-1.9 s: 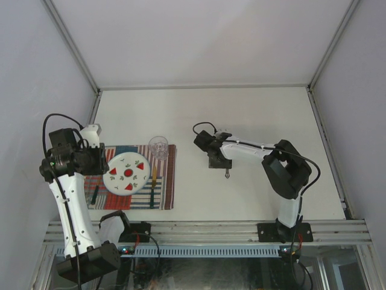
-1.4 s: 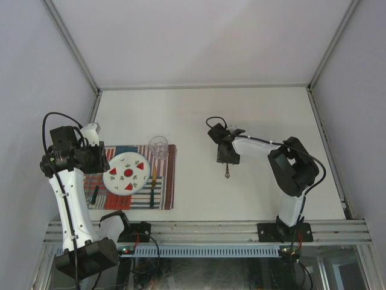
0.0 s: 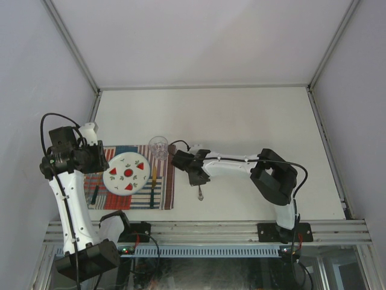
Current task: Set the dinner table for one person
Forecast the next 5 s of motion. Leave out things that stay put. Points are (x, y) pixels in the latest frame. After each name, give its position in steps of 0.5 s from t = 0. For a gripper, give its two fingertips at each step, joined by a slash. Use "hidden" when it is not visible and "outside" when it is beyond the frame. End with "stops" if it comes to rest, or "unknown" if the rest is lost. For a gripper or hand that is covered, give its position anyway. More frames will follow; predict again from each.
metal spoon: (199, 181) (184, 179) (171, 178) (165, 185) (162, 188) stops
robot's left gripper: (101, 166)/(108, 165) (102, 166)/(108, 165) (101, 166)/(108, 165) (102, 166)/(109, 165) (102, 166)/(109, 165) (102, 166)/(109, 165) (102, 165)/(109, 165) (96, 148)/(102, 147) (99, 137)/(104, 136) (107, 146)/(110, 145) (112, 162)/(112, 162)
robot's right gripper: (200, 182)/(200, 182) (183, 181)/(183, 181) (166, 176)/(166, 176) (163, 186)/(164, 186) (162, 187)/(162, 187) (161, 188)/(163, 188) (151, 185)/(172, 185) (165, 157)/(190, 154) (231, 129)/(257, 127) (256, 148)/(281, 149) (262, 160)/(287, 161)

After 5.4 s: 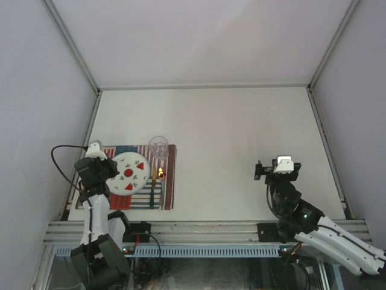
robot's left gripper: (115, 162)/(115, 162) (117, 168)/(133, 165) (118, 162)/(135, 162) (122, 162)/(139, 166) (119, 162)/(136, 166) (118, 163)/(135, 166) (118, 164)/(135, 166) (112, 167)/(130, 165) (106, 164)/(125, 162) (105, 164)/(124, 163) (110, 164)/(129, 164)
robot's right gripper: (259, 161)/(284, 160) (265, 164)/(288, 165) (271, 168)/(294, 170) (256, 165)/(280, 164) (266, 163)/(290, 164) (279, 159)/(302, 165) (275, 159)/(298, 163) stops

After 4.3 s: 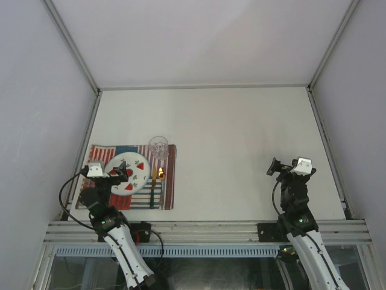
robot's left gripper: (103, 163)/(123, 161) (108, 164)/(128, 164) (110, 164)/(130, 165) (95, 169)/(114, 162) (89, 173)/(108, 163) (91, 174)/(109, 164) (82, 158)/(105, 151) (97, 168)/(117, 162) (106, 165)/(126, 163) stops

